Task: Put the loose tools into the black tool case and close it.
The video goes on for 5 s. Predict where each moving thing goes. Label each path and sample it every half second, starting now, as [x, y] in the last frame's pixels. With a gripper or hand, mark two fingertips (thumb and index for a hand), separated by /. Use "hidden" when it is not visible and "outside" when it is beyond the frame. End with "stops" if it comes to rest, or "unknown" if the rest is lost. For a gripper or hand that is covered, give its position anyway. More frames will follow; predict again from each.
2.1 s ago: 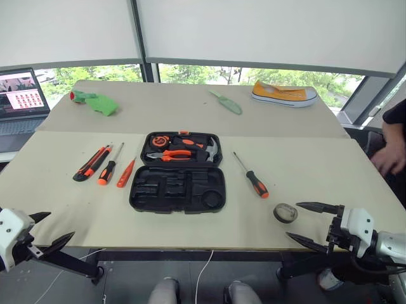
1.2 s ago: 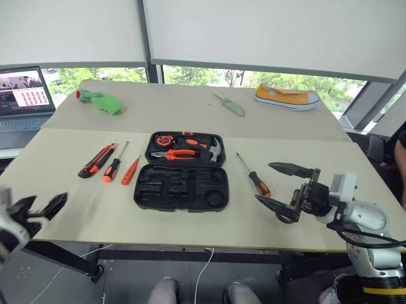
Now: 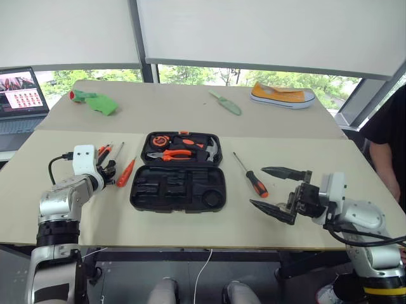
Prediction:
black and orange flathead screwdriver: [111, 165] [121, 133] [176, 172] [177, 170] [177, 170] [176, 171] [175, 173] [174, 174] [174, 174] [171, 173] [168, 174]
black and orange Phillips screwdriver: [252, 177] [254, 177] [253, 176] [254, 175] [256, 176] [255, 176] [254, 176] [253, 177] [257, 173] [241, 161] [193, 167]
left gripper: [108, 166]/[116, 170] [119, 139]/[125, 144] [166, 170]/[167, 174] [167, 167]/[168, 172] [174, 162]/[175, 165] [179, 166]/[180, 168] [166, 174]/[170, 185] [144, 181]/[152, 206] [147, 178]/[153, 204] [138, 177]/[150, 202] [122, 182]/[140, 203]
right gripper: [261, 169]/[249, 200] [263, 149]/[250, 181] [261, 155]/[253, 187] [261, 163]/[253, 193] [263, 170]/[255, 200] [269, 172]/[258, 200] [300, 187]/[282, 206] [312, 200]/[289, 209] [272, 175]/[257, 185] [251, 163]/[247, 171] [207, 164]/[206, 172]

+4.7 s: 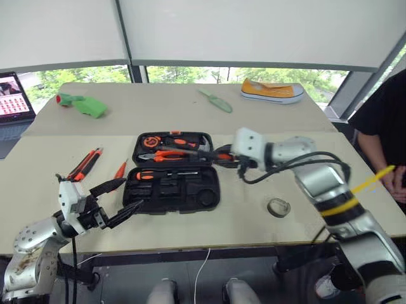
black and orange Phillips screwdriver: [200, 153] [188, 176] [188, 179] [187, 180] [184, 179] [182, 180] [180, 182] [183, 181] [187, 181] stops
orange voltage tester pen: [119, 174] [124, 173] [123, 173] [123, 174] [120, 174] [117, 175] [115, 177] [118, 175] [121, 174] [117, 171] [115, 167]
left gripper: [127, 179]/[144, 200] [119, 184]/[138, 205] [120, 179]/[139, 200] [120, 179]/[138, 199] [113, 181]/[132, 200] [111, 179]/[131, 198] [112, 177]/[131, 196] [94, 179]/[116, 190] [76, 181]/[101, 184] [99, 172]/[114, 175] [113, 167]/[118, 170]
right gripper: [214, 151]/[213, 161] [202, 173]/[202, 179] [200, 175]/[199, 180] [183, 180]/[183, 184] [173, 176]/[173, 179] [173, 174]/[173, 177] [174, 174]/[174, 176] [198, 157]/[195, 174] [223, 141]/[215, 174] [219, 140]/[212, 174] [216, 138]/[210, 173]
person's hand: [400, 189]/[402, 201] [404, 192]/[405, 205] [404, 192]/[405, 205] [404, 193]/[405, 206] [402, 191]/[404, 204] [397, 183]/[398, 200] [391, 174]/[391, 195] outside outside outside outside

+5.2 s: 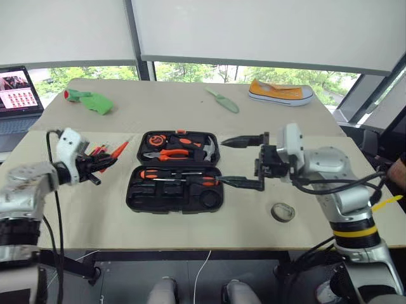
orange voltage tester pen: [114, 156] [157, 184] [159, 182] [158, 182] [158, 183] [159, 184] [157, 185] [158, 184] [160, 184] [158, 185] [155, 186]
orange and black utility knife: [88, 163] [88, 163] [91, 162] [90, 163] [91, 163] [92, 163] [90, 163] [90, 163] [102, 163] [122, 167] [142, 171]
left gripper: [114, 156]/[117, 160] [152, 180]/[152, 188] [154, 179]/[153, 187] [155, 179]/[153, 187] [156, 180]/[155, 186] [158, 181]/[158, 184] [104, 195]/[116, 197] [30, 194]/[60, 196] [57, 164]/[82, 168] [98, 165]/[111, 174] [138, 167]/[141, 179]
right gripper: [220, 143]/[215, 178] [232, 162]/[228, 192] [234, 167]/[228, 196] [235, 168]/[229, 197] [238, 173]/[232, 201] [241, 178]/[234, 205] [239, 173]/[230, 201] [234, 163]/[221, 192] [236, 161]/[222, 190] [244, 164]/[230, 194] [251, 167]/[239, 199]

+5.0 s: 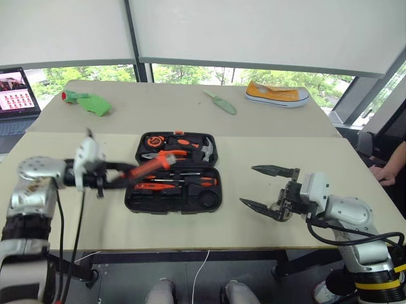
orange and black utility knife: [142, 171] [158, 188] [165, 196] [167, 198] [168, 201] [169, 202] [168, 203] [166, 203] [169, 204] [167, 204] [164, 205]
roll of black tape: [280, 212] [282, 212] [282, 212] [282, 212] [282, 212] [284, 213] [284, 214] [280, 212] [285, 215] [286, 217] [227, 197]
left gripper: [138, 167]/[141, 179] [151, 183]/[151, 196] [158, 189]/[157, 201] [163, 188]/[162, 196] [167, 187]/[166, 191] [168, 192]/[171, 202] [164, 194]/[171, 211] [158, 203]/[163, 236] [160, 208]/[164, 243] [171, 212]/[171, 246] [164, 202]/[171, 235]
right gripper: [251, 167]/[239, 199] [249, 170]/[238, 202] [248, 172]/[238, 203] [248, 173]/[238, 203] [249, 174]/[239, 203] [271, 187]/[258, 214] [298, 201]/[282, 226] [329, 231]/[311, 254] [285, 210]/[276, 236] [281, 217]/[277, 225] [224, 199]/[220, 206]
person's hand: [381, 184]/[373, 179] [383, 186]/[376, 180] [385, 187]/[377, 181] [385, 187]/[377, 181] [385, 187]/[377, 182] [388, 190]/[381, 185] [390, 193]/[383, 187] [390, 191]/[378, 182] outside outside outside

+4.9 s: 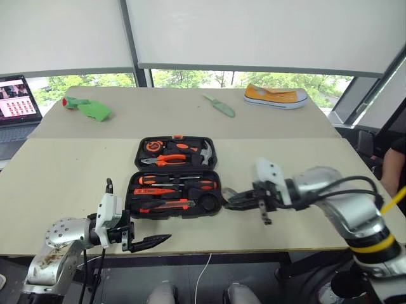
black tool case: [174, 179] [173, 178] [173, 178] [174, 177] [175, 177] [174, 177] [179, 179] [199, 193] [203, 197] [200, 198] [199, 197]
black and orange flathead screwdriver: [167, 179] [166, 179] [167, 179] [167, 178] [169, 178] [168, 178] [172, 180] [191, 193] [195, 197] [192, 198] [190, 198]
black and orange Phillips screwdriver: [187, 185] [185, 184] [186, 184] [187, 184] [188, 184] [187, 184] [192, 187] [211, 202] [215, 207] [213, 207] [211, 206]
orange voltage tester pen: [155, 191] [154, 191] [155, 191] [155, 190] [157, 190] [155, 190] [160, 193] [178, 207] [181, 211] [178, 212] [177, 212]
orange and black utility knife: [164, 205] [163, 205] [164, 205] [164, 205] [165, 204] [164, 205] [169, 208] [187, 224] [190, 229] [188, 230] [186, 230]
roll of black tape: [231, 198] [211, 197] [209, 201] [209, 200] [210, 200] [209, 200] [215, 204] [236, 223] [241, 229] [239, 228] [237, 228]
left gripper: [165, 202]/[172, 236] [159, 201]/[166, 232] [157, 197]/[165, 227] [157, 198]/[164, 229] [138, 180]/[148, 203] [137, 173]/[142, 182] [141, 170]/[143, 172] [159, 182]/[161, 184] [136, 181]/[145, 188] [152, 175]/[155, 181] [164, 171]/[164, 175]
right gripper: [228, 199]/[224, 206] [209, 197]/[206, 203] [207, 202]/[204, 210] [207, 201]/[204, 209] [209, 186]/[208, 200] [211, 176]/[210, 183] [218, 172]/[218, 175] [238, 185]/[238, 188] [264, 191]/[258, 201] [248, 179]/[246, 186] [236, 173]/[236, 177]

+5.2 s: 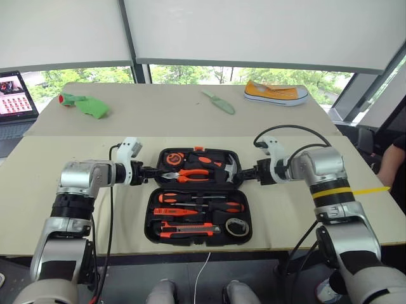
black tool case: [199, 197] [200, 187] [197, 184] [202, 195] [200, 196] [197, 192] stops
black and orange flathead screwdriver: [190, 198] [192, 192] [188, 188] hidden hidden hidden hidden hidden hidden hidden hidden
black and orange Phillips screwdriver: [211, 206] [212, 198] [208, 195] hidden hidden hidden hidden hidden hidden hidden hidden
orange voltage tester pen: [176, 212] [180, 205] [176, 202] hidden hidden hidden hidden hidden hidden hidden hidden
orange and black utility knife: [186, 230] [190, 221] [187, 218] hidden hidden hidden hidden hidden hidden hidden hidden
roll of black tape: [237, 227] [239, 216] [234, 215] hidden hidden hidden hidden hidden hidden hidden hidden
left gripper: [164, 170]/[164, 174] [160, 167]/[160, 171] [147, 168]/[151, 173] [150, 172]/[155, 179] [157, 170]/[159, 174] [160, 175]/[160, 178] [186, 176]/[187, 179] [202, 176]/[202, 178] [199, 177]/[199, 179] stops
right gripper: [235, 174]/[235, 177] [239, 167]/[239, 170] [245, 167]/[242, 171] [248, 187]/[244, 193] [238, 206]/[236, 210] [232, 207]/[231, 210] [239, 196]/[238, 198] [234, 190]/[233, 192] [218, 208]/[218, 210] [214, 208]/[214, 210] [217, 203]/[216, 205]

